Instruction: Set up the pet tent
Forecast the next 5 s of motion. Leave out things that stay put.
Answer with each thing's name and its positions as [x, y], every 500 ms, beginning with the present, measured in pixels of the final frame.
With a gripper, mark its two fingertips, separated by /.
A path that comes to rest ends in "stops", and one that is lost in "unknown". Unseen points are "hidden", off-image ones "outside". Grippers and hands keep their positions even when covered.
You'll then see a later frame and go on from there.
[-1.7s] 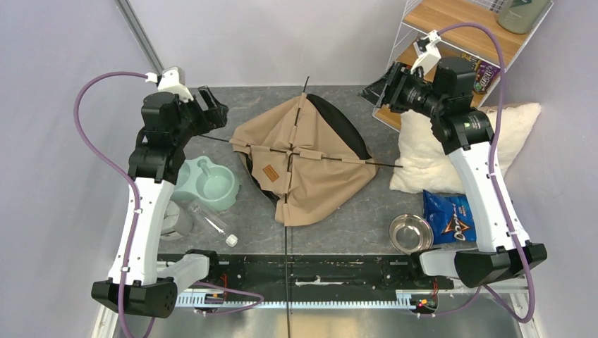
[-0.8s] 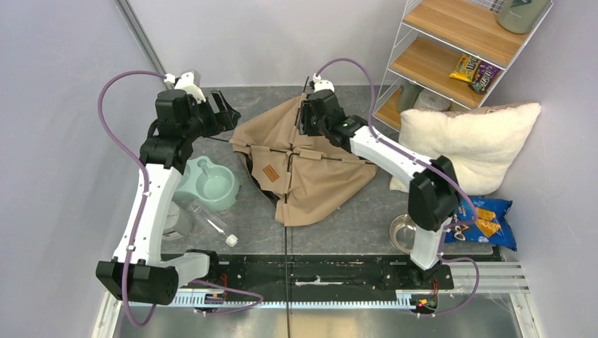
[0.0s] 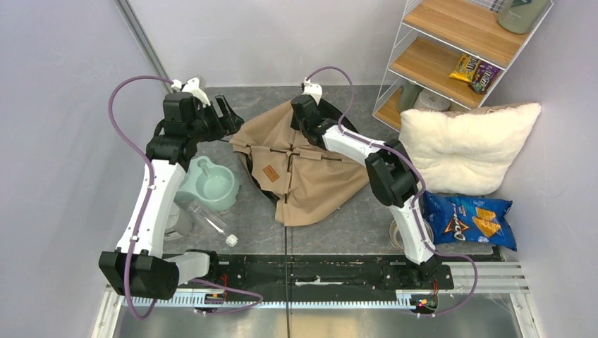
tan fabric pet tent with black poles: [304, 159] [304, 158] [304, 158] [305, 161] [310, 178] [312, 183] [315, 190] [316, 191] stops
robot's left gripper: [221, 127]/[242, 121] [222, 127]/[242, 121] [221, 128]/[242, 121] [225, 126]/[245, 120] [243, 115]/[259, 109] [270, 127]/[285, 123] [276, 138]/[292, 136] [285, 139]/[285, 139] stops
robot's right gripper: [296, 117]/[298, 117] [299, 117]/[303, 118] [298, 121]/[298, 121] [298, 111]/[298, 111] [303, 132]/[303, 132] [303, 144]/[303, 144] [307, 158]/[307, 158] [308, 161]/[308, 161] [309, 165]/[309, 165] [310, 170]/[310, 170] [308, 165]/[316, 167]

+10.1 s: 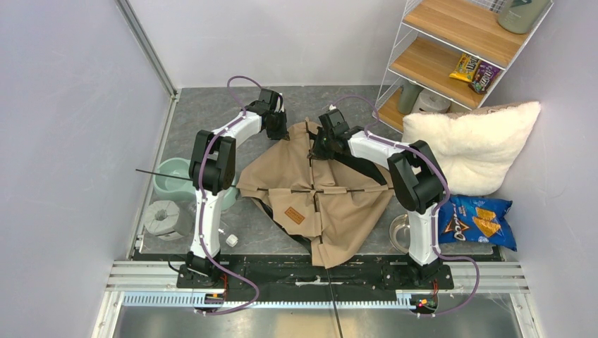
robot's left gripper: [289, 139]/[289, 139] [288, 139]/[289, 138] [296, 119]/[302, 117] [303, 121]/[308, 118] [308, 119]/[308, 119] [308, 119]/[308, 119] [308, 120]/[308, 120] [308, 121]/[308, 121] [306, 125]/[311, 122] [305, 126]/[312, 122] [301, 128]/[309, 124]

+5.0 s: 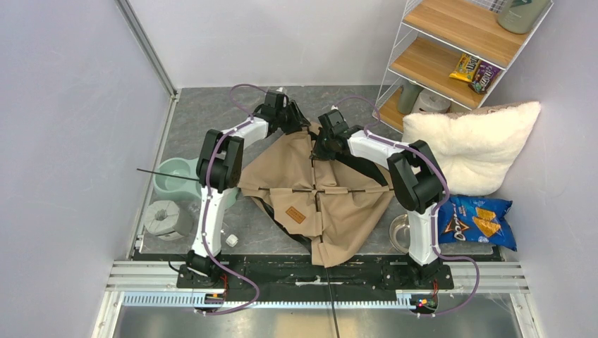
robot's left gripper: [302, 128]/[309, 124] [299, 130]/[301, 129] [298, 132]/[298, 132] stops

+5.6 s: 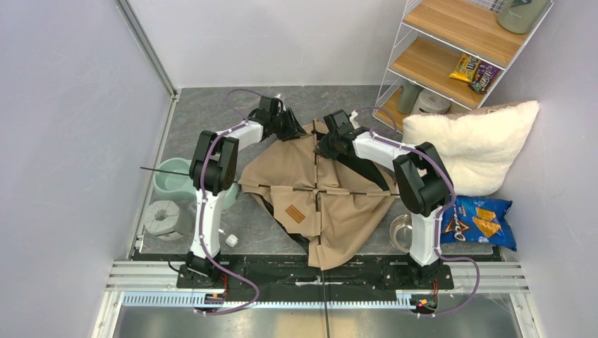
robot's left gripper: [299, 136]/[305, 133] [296, 127]/[303, 125] [293, 121]/[300, 121] [298, 135]/[298, 135] [297, 139]/[297, 139] stops

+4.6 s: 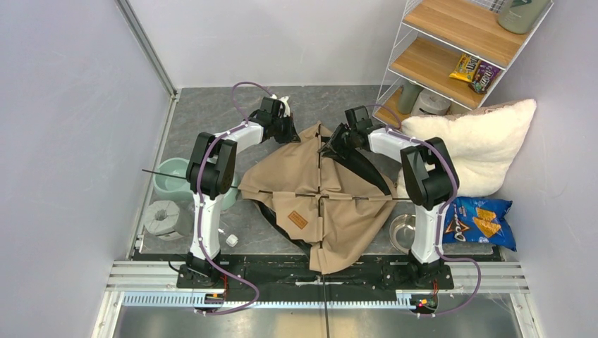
tan fabric pet tent with black poles: [319, 197] [318, 197] [318, 197] [318, 197] [316, 196] [312, 180] [307, 166] stops
robot's left gripper: [300, 141]/[300, 141] [299, 142]/[299, 142] [299, 143]/[299, 143] [299, 143]/[299, 143] [299, 142]/[299, 142] [297, 125]/[299, 125] [282, 108]/[292, 108] [277, 114]/[287, 113] [279, 114]/[289, 113] [278, 128]/[288, 126] [281, 153]/[291, 152]
robot's right gripper: [321, 151]/[324, 154] [315, 151]/[324, 156] [314, 162]/[314, 162] [315, 162]/[319, 163] [313, 164]/[313, 164] [309, 147]/[309, 147] [304, 130]/[304, 130] [298, 129]/[298, 129] [306, 126]/[319, 131] [356, 157]/[372, 163] [367, 173]/[383, 180]

